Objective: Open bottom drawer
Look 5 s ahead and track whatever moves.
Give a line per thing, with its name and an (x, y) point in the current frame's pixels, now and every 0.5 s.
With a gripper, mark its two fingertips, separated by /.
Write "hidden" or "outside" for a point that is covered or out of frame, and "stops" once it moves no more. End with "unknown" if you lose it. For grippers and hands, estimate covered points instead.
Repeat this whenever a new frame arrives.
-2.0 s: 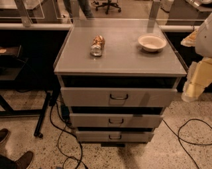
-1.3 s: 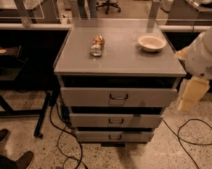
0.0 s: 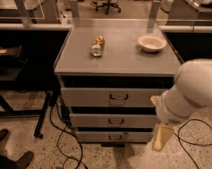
robot gripper: (151, 98)/(156, 150) (147, 107)/(152, 156) (143, 113)/(149, 160) (134, 126)/(139, 167) (131, 132)/(135, 168) (132, 134)/(134, 168) (133, 137)/(133, 168) (131, 139)/(132, 168) (126, 140)/(127, 168) (123, 141)/(123, 168) (123, 142)/(123, 168)

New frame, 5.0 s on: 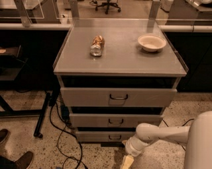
gray drawer with black handle: (115, 136) (115, 136) (115, 136) (115, 136) (115, 136) (115, 137) (115, 139) (115, 141) (115, 143) (115, 145) (116, 148)
robot gripper: (123, 142)/(123, 168) (120, 140)/(118, 168) (121, 138)/(116, 166) (118, 138)/(113, 166) (112, 137)/(107, 163) (112, 138)/(108, 164) (112, 140)/(109, 166) (112, 144)/(111, 168) (113, 149)/(112, 168) (113, 154)/(114, 168) (114, 159)/(116, 168)

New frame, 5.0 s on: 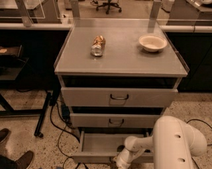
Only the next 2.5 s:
gray drawer with black handle: (116, 148) (116, 149) (115, 150) (115, 152) (116, 153) (116, 155)
robot gripper: (114, 159)/(116, 168) (114, 162)/(117, 168) (115, 164)/(118, 168) (118, 166)/(121, 168) outside outside

